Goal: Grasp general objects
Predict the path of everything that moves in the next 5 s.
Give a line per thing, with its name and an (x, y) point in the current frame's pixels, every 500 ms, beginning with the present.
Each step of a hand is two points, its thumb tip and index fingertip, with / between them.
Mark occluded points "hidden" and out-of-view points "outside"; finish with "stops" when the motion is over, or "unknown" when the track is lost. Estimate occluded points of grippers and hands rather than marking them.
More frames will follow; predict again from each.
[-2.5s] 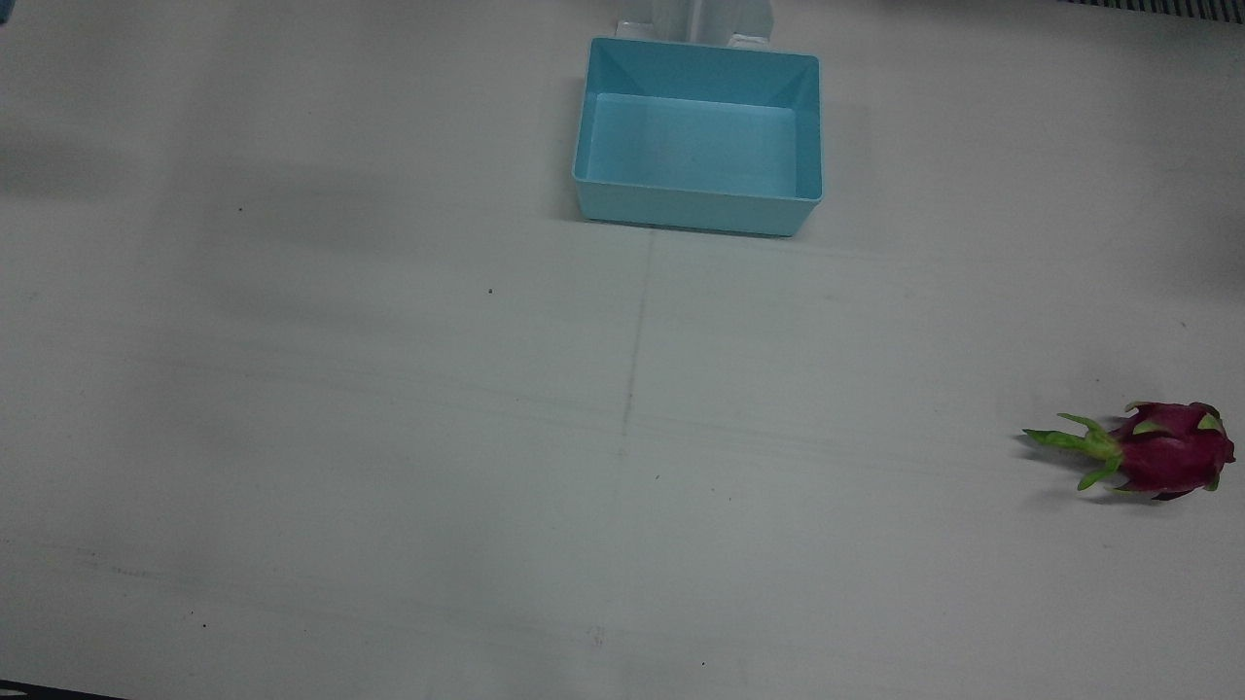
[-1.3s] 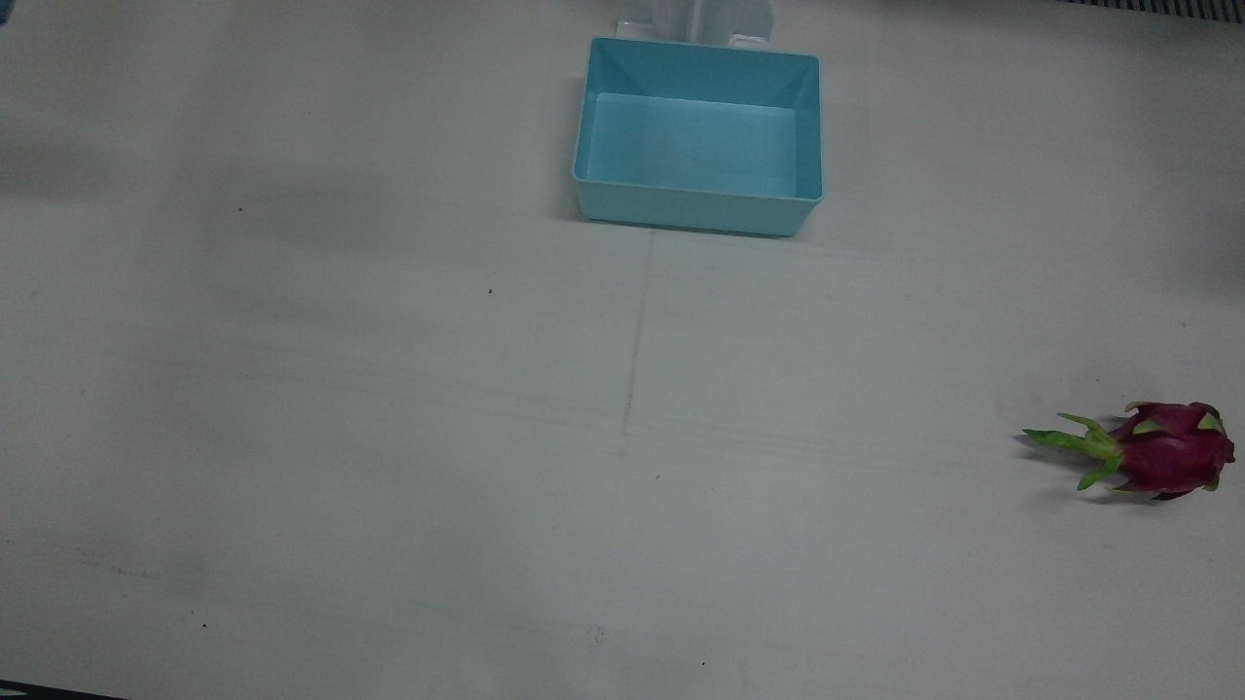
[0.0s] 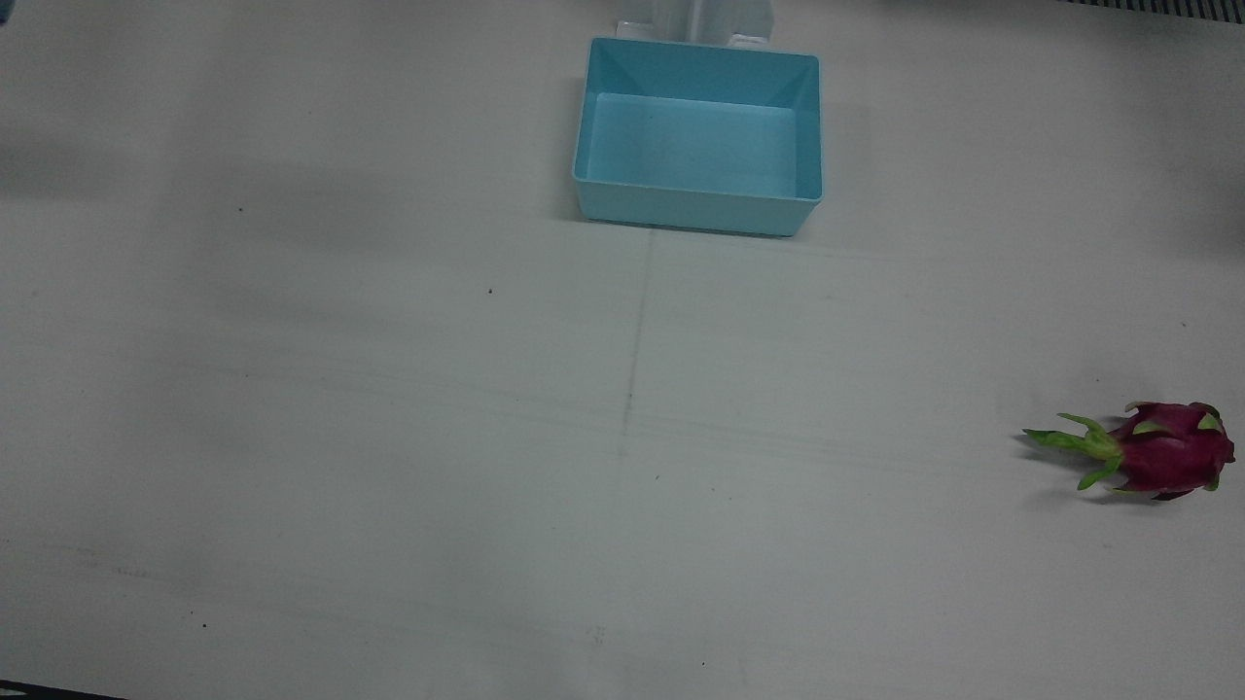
white five-fingered robot hand: outside outside outside outside outside outside (1216, 331)/(1243, 495) (1192, 342)/(1215, 504) (1167, 353)/(1186, 513) (1148, 361)/(1162, 515) (1146, 359)/(1156, 487)

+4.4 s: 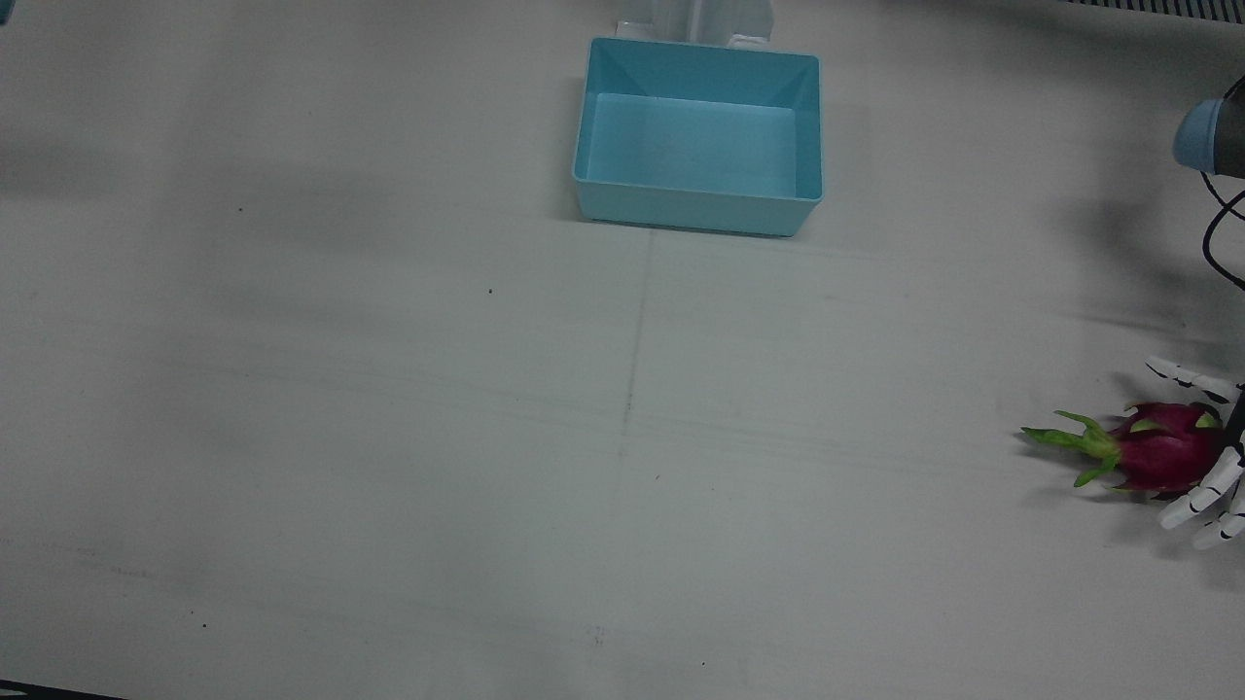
dragon fruit: (1148, 447) (1150, 435) (1145, 417) (1125, 387) (1105, 357) (1024, 284) (885, 171) (822, 99) (768, 74) (726, 111) (684, 149)
white five-fingered robot hand: (1148, 362)/(1163, 521) (1147, 359)/(1157, 493) (1138, 350)/(1146, 464) (1118, 328)/(1126, 434) (1098, 306)/(1105, 404) (1025, 240)/(1016, 331) (903, 130)/(862, 217) (843, 64)/(796, 143) (805, 21)/(742, 94) (796, 11)/(702, 77) (786, 0)/(663, 61)

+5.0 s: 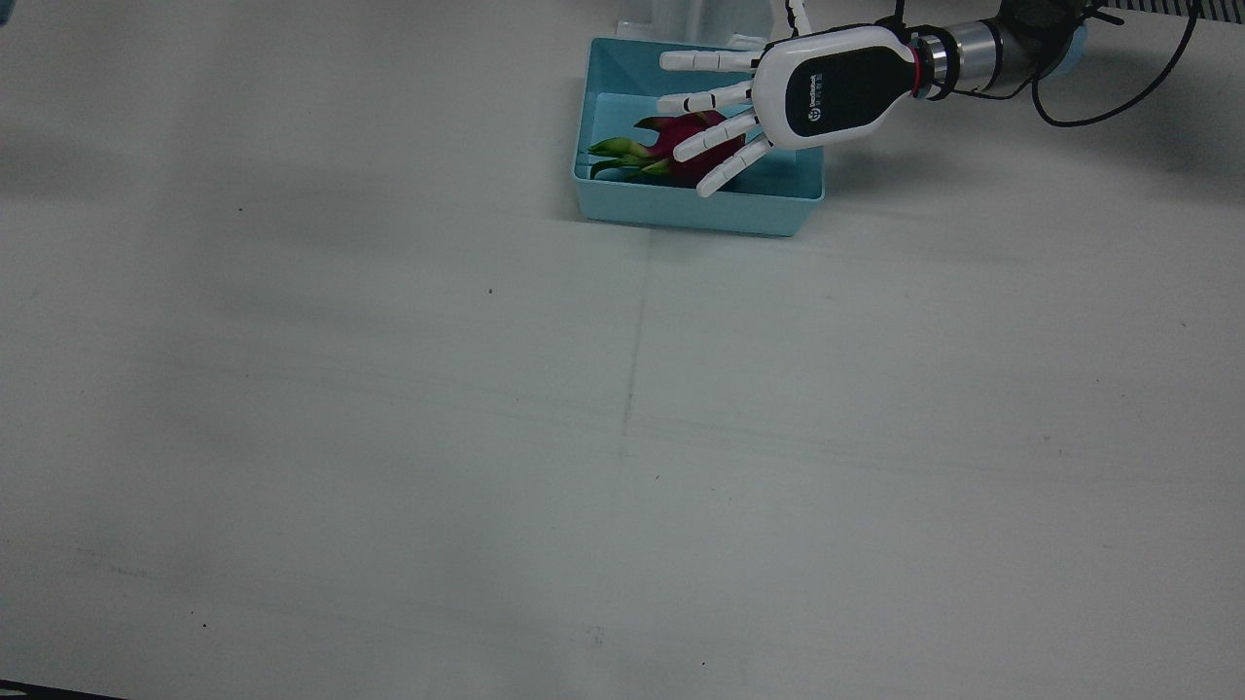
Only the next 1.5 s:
white five-fingered robot hand: (786, 0)/(661, 60) (920, 86)/(861, 233) (1055, 172)/(1060, 405) (1144, 229)/(1192, 519)

